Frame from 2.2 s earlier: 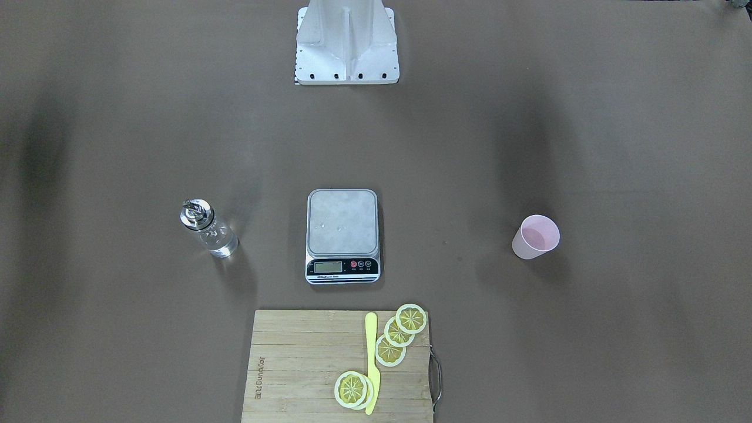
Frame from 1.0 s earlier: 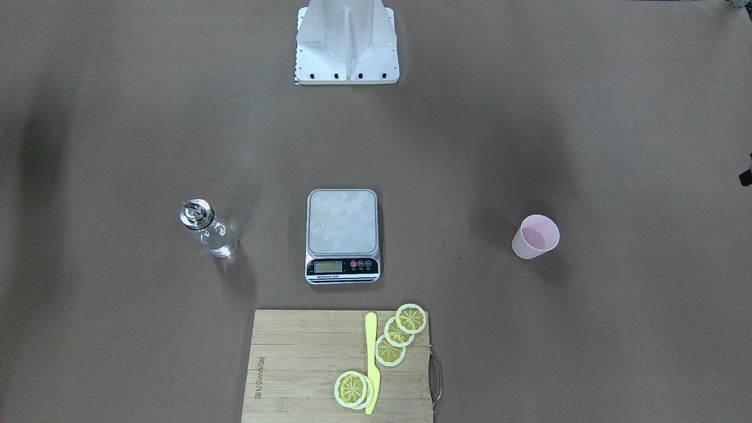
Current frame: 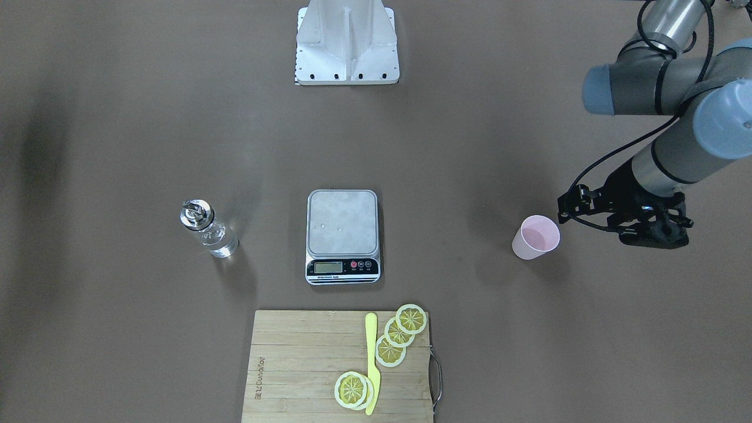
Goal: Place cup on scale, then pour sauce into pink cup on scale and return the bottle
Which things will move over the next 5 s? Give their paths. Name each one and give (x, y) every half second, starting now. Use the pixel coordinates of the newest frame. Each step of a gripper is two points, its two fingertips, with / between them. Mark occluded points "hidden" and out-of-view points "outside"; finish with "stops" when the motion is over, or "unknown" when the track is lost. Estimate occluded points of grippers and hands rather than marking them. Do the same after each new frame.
pink plastic cup: (536, 236) (536, 236) (536, 236) (536, 236) (530, 235) (517, 234) (504, 232) (443, 213) (379, 193) (351, 196) (340, 209)
robot's left gripper: (607, 224)/(562, 218) (594, 236)/(553, 230) (576, 235)/(547, 230) (570, 240)/(545, 235) (556, 237)/(546, 235) (550, 236)/(549, 235) (528, 232)/(527, 232) (467, 205)/(466, 205) (394, 182)/(394, 182) (367, 194)/(366, 194) (361, 200)/(360, 200)
robot's right gripper: outside outside outside outside outside outside outside outside (7, 185)/outside (53, 181)/(1, 203) (69, 178)/(19, 204)

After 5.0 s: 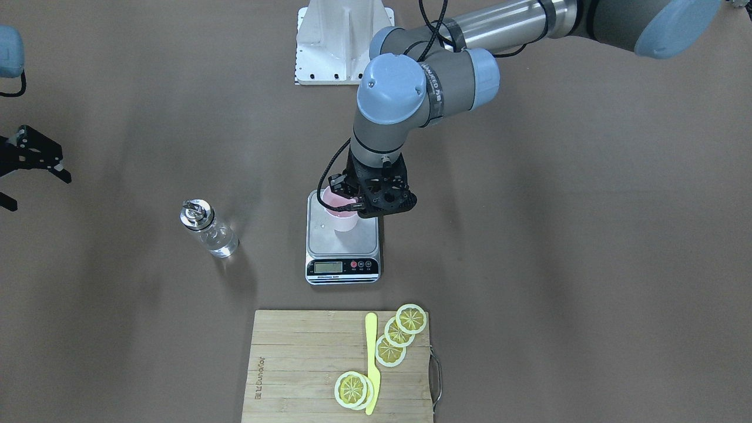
robot's left gripper: (361, 200)/(361, 200) (359, 202)/(358, 202) (366, 200)/(345, 202) (404, 189)/(358, 190) (463, 194)/(416, 193) (482, 199)/(435, 199) (486, 200)/(439, 200) stops
robot's right gripper: (69, 178)/(19, 204) (77, 178)/(28, 203) (83, 178)/(34, 204) (98, 172)/(50, 200) (140, 182)/(95, 212) (175, 192)/(133, 223) (201, 203)/(164, 230) (213, 198)/(173, 226) stops

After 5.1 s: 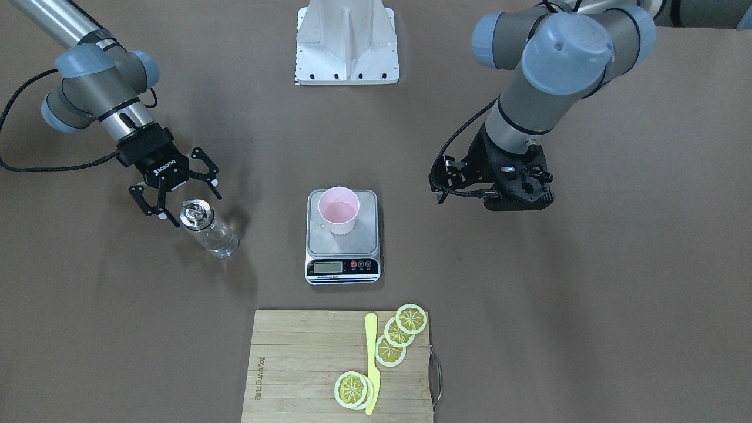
clear glass bottle with metal spout: (210, 230) (210, 230) (210, 230) (210, 230) (210, 230) (210, 230) (208, 230) (203, 235) (198, 239) (190, 241) (179, 240)
robot's left gripper: (489, 198)/(441, 198) (489, 198)/(442, 198) (489, 198)/(442, 199) (489, 198)/(441, 199) (490, 199)/(442, 199) (490, 199)/(442, 199) (491, 199)/(443, 200) (503, 202)/(454, 202) (539, 200)/(488, 198) (545, 200)/(494, 198) (557, 201)/(506, 198)
robot's right gripper: (219, 201)/(180, 226) (233, 197)/(197, 221) (225, 204)/(188, 228) (228, 213)/(191, 237) (233, 223)/(196, 247) (234, 228)/(199, 251) (232, 234)/(203, 253) (230, 239)/(201, 257) (226, 243)/(197, 261) (218, 250)/(188, 268) (202, 258)/(169, 275)

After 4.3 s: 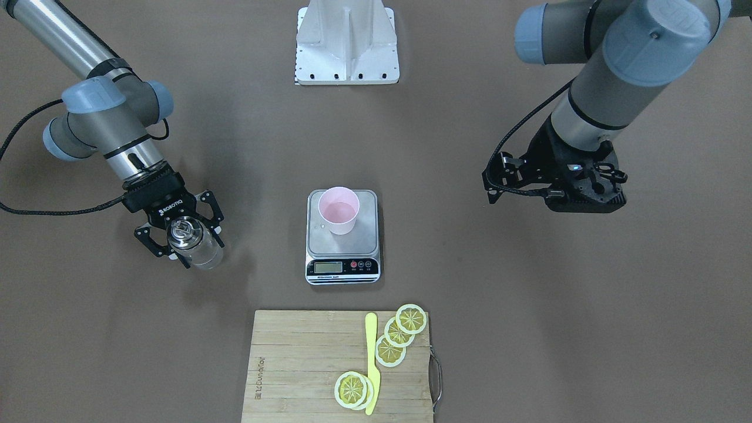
clear glass bottle with metal spout: (195, 242) (184, 241) (173, 239) (176, 233) (191, 222) (206, 211) (217, 205) (225, 204) (233, 205) (244, 210) (244, 207)
robot's left gripper: (543, 200)/(492, 198) (548, 201)/(497, 199) (583, 201)/(532, 196) (647, 202)/(596, 192) (709, 202)/(657, 186) outside/(709, 178) outside/(738, 169) outside/(746, 163) stops
robot's right gripper: (221, 247)/(191, 265) (210, 255)/(179, 272) (196, 254)/(162, 272) (188, 242)/(151, 258) (207, 228)/(173, 242) (208, 221)/(178, 233) (230, 208)/(207, 217) (229, 199)/(211, 207) (224, 216)/(209, 222) (234, 221)/(221, 228) (238, 215)/(227, 222)

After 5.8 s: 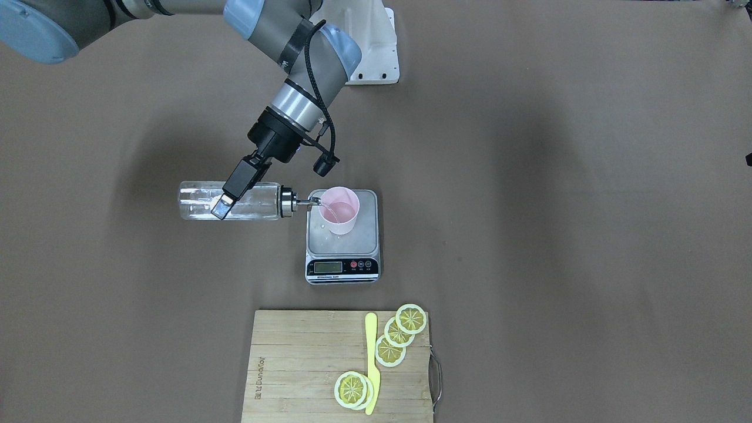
clear glass bottle with metal spout: (240, 201) (239, 198) (236, 183) (244, 178) (239, 182) (227, 188) (215, 195) (208, 200) (205, 205) (202, 210) (201, 211)
robot's left gripper: outside/(751, 163) outside/(751, 163) outside outside outside outside stops
robot's right gripper: (226, 211)/(217, 217) (224, 207)/(214, 213) (222, 194)/(210, 198) (245, 192)/(227, 195) (243, 195)/(217, 201) (242, 200)/(209, 211) (240, 203)/(205, 216) (224, 218)/(191, 233) (214, 222)/(183, 237) (217, 220)/(186, 234) (227, 217)/(198, 231)

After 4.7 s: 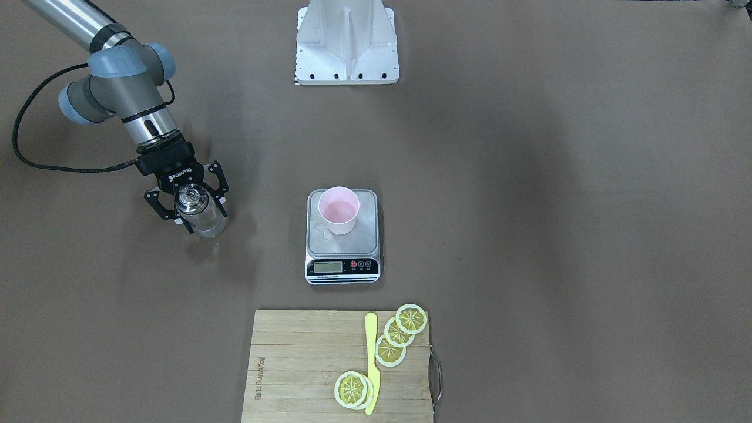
robot's right gripper: (223, 218)/(193, 232) (227, 216)/(198, 230) (231, 211)/(192, 230) (232, 209)/(191, 229) (228, 209)/(187, 229) (224, 207)/(182, 227) (226, 201)/(185, 220) (214, 185)/(173, 204) (201, 175)/(160, 193) (164, 176)/(121, 193) (99, 208)/(50, 224)

